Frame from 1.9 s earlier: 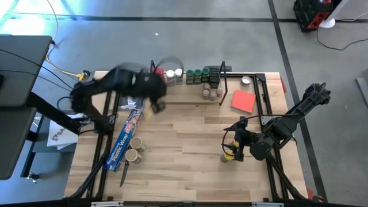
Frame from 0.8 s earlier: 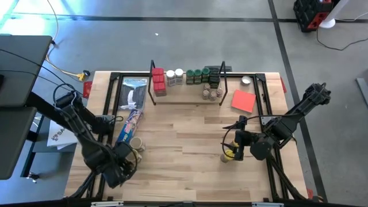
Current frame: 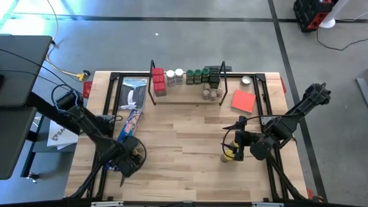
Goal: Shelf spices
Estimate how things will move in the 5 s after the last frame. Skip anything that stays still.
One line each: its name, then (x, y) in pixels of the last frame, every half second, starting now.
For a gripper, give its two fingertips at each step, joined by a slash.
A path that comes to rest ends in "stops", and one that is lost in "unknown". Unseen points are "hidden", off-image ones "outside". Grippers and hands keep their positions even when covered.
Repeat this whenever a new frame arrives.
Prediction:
beige-lidded spice jar: (133, 156) hidden hidden hidden hidden hidden (171, 91) stops
robot's left gripper: (128, 152)/(138, 159) (130, 151)/(139, 158) (131, 159)/(140, 165) (166, 135)/(172, 143) (174, 89)/(180, 96) (171, 82)/(176, 90) (169, 80)/(175, 89) (170, 78)/(175, 87) (172, 78)/(177, 89) (160, 135)/(162, 148) (131, 142)/(134, 154)

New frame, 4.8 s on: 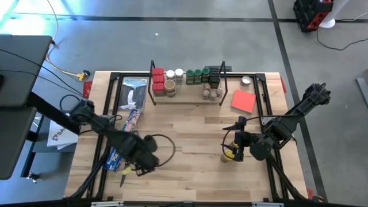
robot's left gripper: (141, 148)/(145, 160) (130, 138)/(130, 150) (133, 136)/(133, 147) (142, 137)/(143, 149) (145, 136)/(146, 148) (149, 135)/(151, 145) (180, 108)/(181, 119) (181, 87)/(183, 96) (180, 83)/(182, 93) (179, 80)/(181, 91) (178, 79)/(179, 89)

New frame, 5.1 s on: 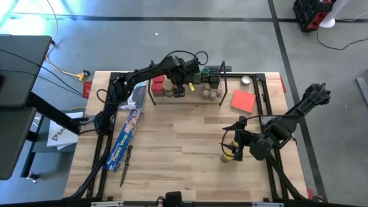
robot's left gripper: (178, 78)/(179, 89) (180, 80)/(181, 90) (177, 80)/(179, 91) (178, 80)/(180, 90) (177, 81)/(180, 91) (180, 80)/(182, 89) (178, 78)/(181, 89) (172, 78)/(175, 90) (181, 77)/(182, 87) (180, 77)/(181, 80) (178, 80)/(178, 81)

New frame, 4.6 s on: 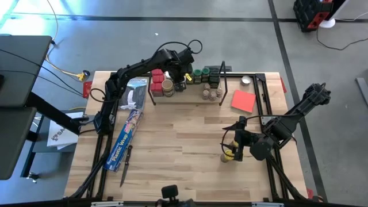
yellow-lidded spice jar: (227, 156) (227, 156) (227, 156) (227, 156) (227, 156) hidden hidden hidden (201, 119) (189, 93) (189, 90)
robot's left gripper: (180, 78)/(180, 79) (178, 80)/(178, 81) (176, 80)/(176, 81) (181, 79)/(181, 80) (183, 110)/(183, 111) (171, 131)/(172, 132) (160, 127)/(161, 128) (157, 127)/(158, 127) (156, 129)/(157, 130) (155, 131)/(156, 132) (155, 134)/(155, 135)
robot's right gripper: (220, 143)/(222, 129) (220, 143)/(222, 129) (220, 143)/(222, 129) (222, 147)/(223, 133) (226, 167)/(222, 154) (225, 162)/(226, 149) (225, 161)/(228, 150) (219, 153)/(220, 145) (201, 117)/(202, 108) (189, 95)/(189, 87) (189, 91)/(189, 84)

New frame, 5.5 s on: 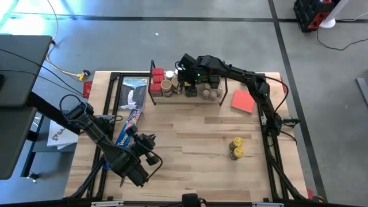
robot's right gripper: (185, 90)/(185, 81) (182, 86)/(182, 76) (194, 90)/(194, 81) (195, 95)/(196, 90) (192, 92)/(193, 89) (190, 90)/(191, 87) (218, 113)/(219, 110) (241, 153)/(240, 148) (245, 146)/(250, 136) (237, 139)/(243, 128) (234, 146)/(240, 135)

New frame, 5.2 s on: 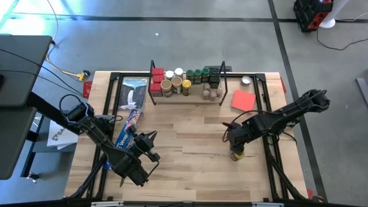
yellow-lidded spice jar: hidden (227, 144) (211, 118) (194, 91) stops
robot's right gripper: (235, 147)/(241, 136) (230, 146)/(232, 139) (208, 117)/(210, 109) (195, 94)/(196, 88) (195, 93)/(197, 86) (193, 91)/(195, 83) (197, 88)/(199, 78) (224, 133)/(222, 121) (247, 157)/(243, 146) (245, 160)/(239, 148) (242, 160)/(235, 150)

